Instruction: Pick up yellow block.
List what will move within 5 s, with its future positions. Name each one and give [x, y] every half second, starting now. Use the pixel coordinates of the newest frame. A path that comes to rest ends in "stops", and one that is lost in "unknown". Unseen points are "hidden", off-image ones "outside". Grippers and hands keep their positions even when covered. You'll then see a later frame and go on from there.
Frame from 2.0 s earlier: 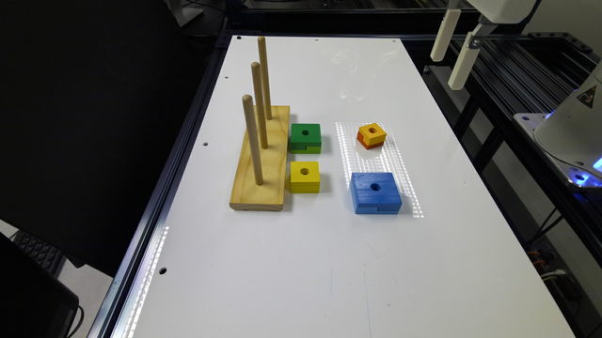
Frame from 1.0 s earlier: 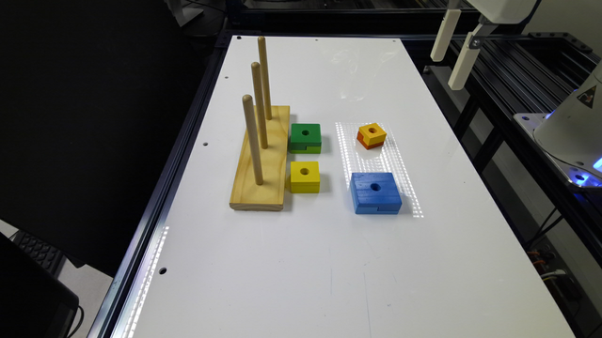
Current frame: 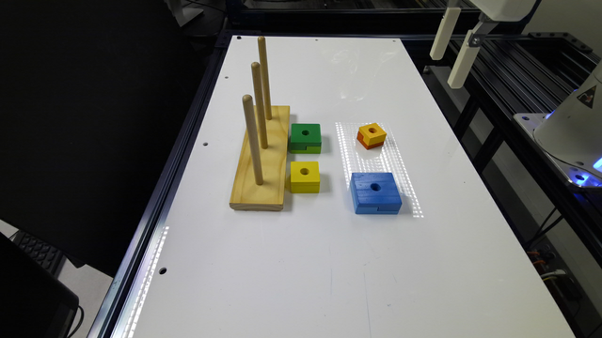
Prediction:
gripper: [443, 59] [437, 53] [417, 57] [400, 60] [383, 64] [359, 66] [342, 70] [337, 72] [325, 83] [325, 86] [328, 93]

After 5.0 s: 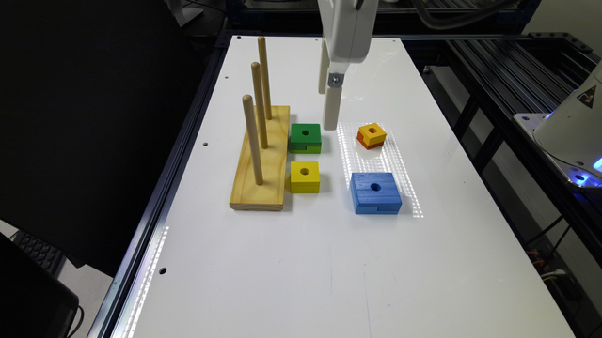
gripper: [328, 93] [326, 110] [322, 133] [321, 134] [315, 134] [312, 146] [311, 147] [309, 157] [301, 154] [294, 159] [292, 166]

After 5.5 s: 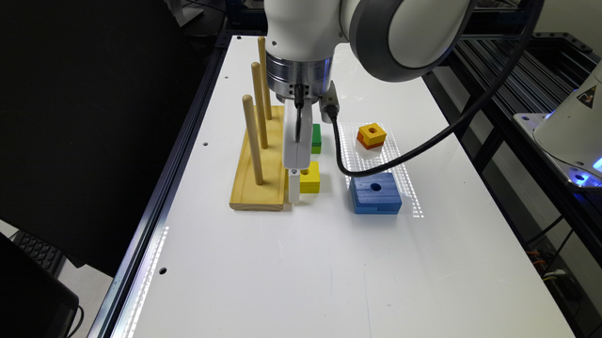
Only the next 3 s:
yellow block: [305, 177] [305, 176] [305, 176] [305, 175] [306, 163] [306, 148] [307, 138]
gripper: [292, 167] [292, 167] [293, 167] [293, 166] [293, 157] [294, 151] [296, 126]

